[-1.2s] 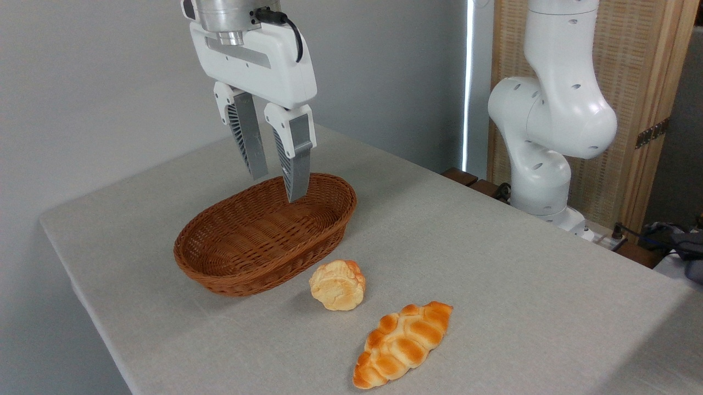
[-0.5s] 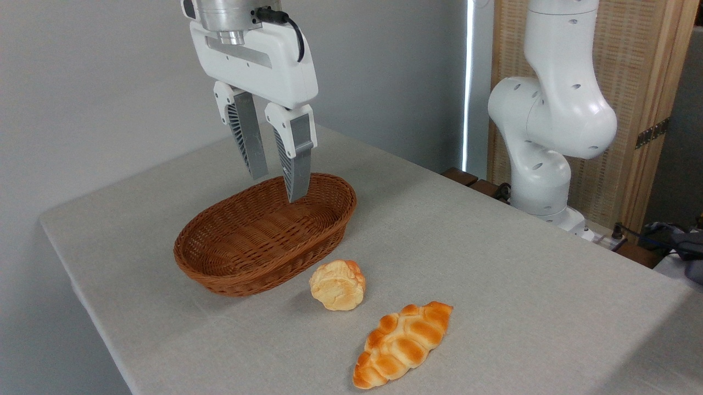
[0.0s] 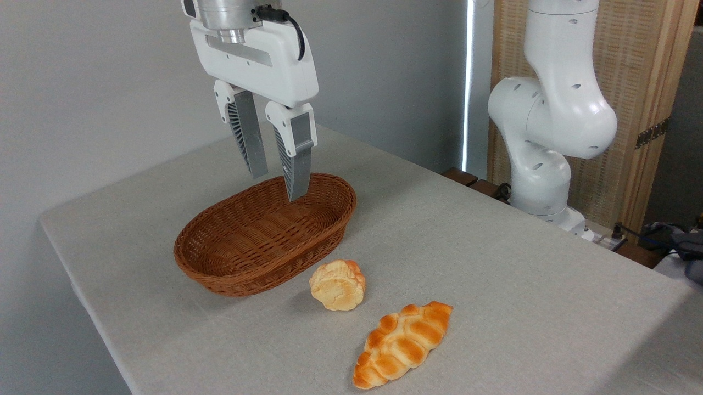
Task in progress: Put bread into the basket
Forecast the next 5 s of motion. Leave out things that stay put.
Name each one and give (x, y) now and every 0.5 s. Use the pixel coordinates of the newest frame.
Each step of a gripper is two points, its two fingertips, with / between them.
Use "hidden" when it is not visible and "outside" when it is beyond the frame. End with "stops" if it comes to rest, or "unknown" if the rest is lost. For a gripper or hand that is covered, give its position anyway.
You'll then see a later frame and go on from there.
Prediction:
small round bread bun: (337, 285) (337, 285) (337, 285) (337, 285) (337, 285) (337, 285) (337, 285) (337, 285) (337, 284) (318, 253) (293, 215)
robot gripper: (258, 178)/(293, 201) (267, 185)/(302, 208) (280, 200)/(316, 223) (302, 228)/(333, 252) (321, 254)/(342, 283) (333, 273)/(347, 305) (331, 275)/(343, 304) (332, 278)/(342, 300) (333, 280)/(341, 296) (310, 245)/(323, 263) (282, 201)/(302, 224)

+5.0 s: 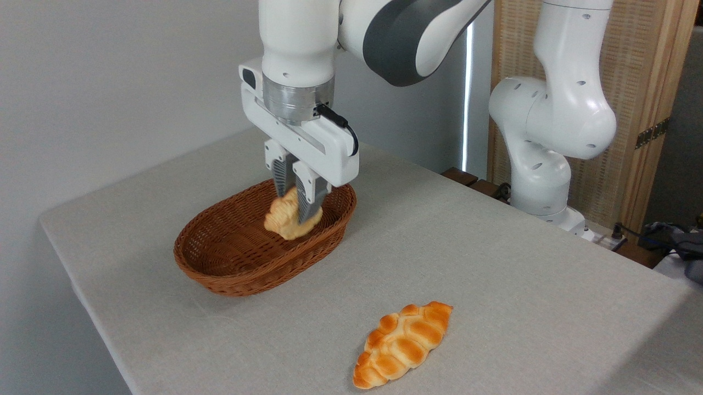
small round bread bun: (293, 215) (283, 219) (273, 224) (263, 228) stops
robot gripper: (282, 201)/(302, 224) (257, 194)/(282, 218) (231, 188)/(261, 213) (205, 181)/(241, 207) (248, 187)/(286, 211) (290, 192)/(331, 215) (285, 192)/(325, 214) (280, 193)/(320, 213) (276, 193)/(315, 212) (271, 196)/(311, 215) (267, 198)/(306, 219)

